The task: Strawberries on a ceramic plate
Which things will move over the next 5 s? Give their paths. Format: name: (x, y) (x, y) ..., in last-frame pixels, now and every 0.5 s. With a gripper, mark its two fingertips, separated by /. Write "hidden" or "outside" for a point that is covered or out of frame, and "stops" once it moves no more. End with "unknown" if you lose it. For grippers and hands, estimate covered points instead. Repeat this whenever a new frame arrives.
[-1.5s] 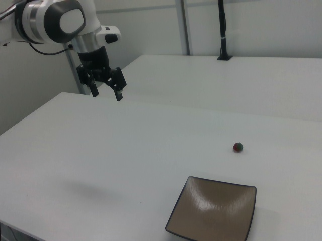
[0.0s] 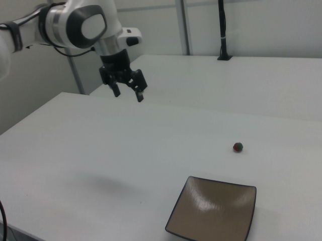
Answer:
red and green strawberry: (238, 147) (238, 147) (238, 147) (238, 147) (238, 147) (238, 147) (238, 147) (239, 142) (236, 135) (222, 124) (203, 132)
gripper: (141, 100)/(120, 96) (175, 96)/(154, 92) (201, 105)/(182, 100) (222, 124)/(202, 118) (232, 138)/(213, 131) (240, 145)/(221, 139) (245, 150)/(226, 144) (243, 148)/(235, 146) (244, 137)/(236, 135) (231, 123)/(223, 122) (201, 128)/(191, 127)

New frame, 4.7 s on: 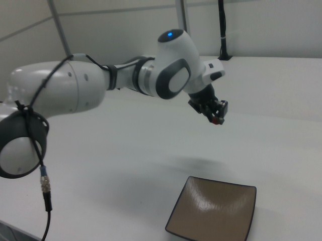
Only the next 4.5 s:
red and green strawberry: (216, 119) (193, 140) (183, 162) (199, 186) (210, 205) (209, 214) (208, 218) stops
gripper: (222, 122)/(213, 121) (187, 139)/(177, 138) (185, 166)/(174, 164) (201, 194)/(189, 192) (219, 207)/(206, 205) (225, 209)/(202, 207) (223, 182)/(194, 180) (188, 126)/(160, 122) (141, 101)/(116, 95) (105, 95)/(82, 91)

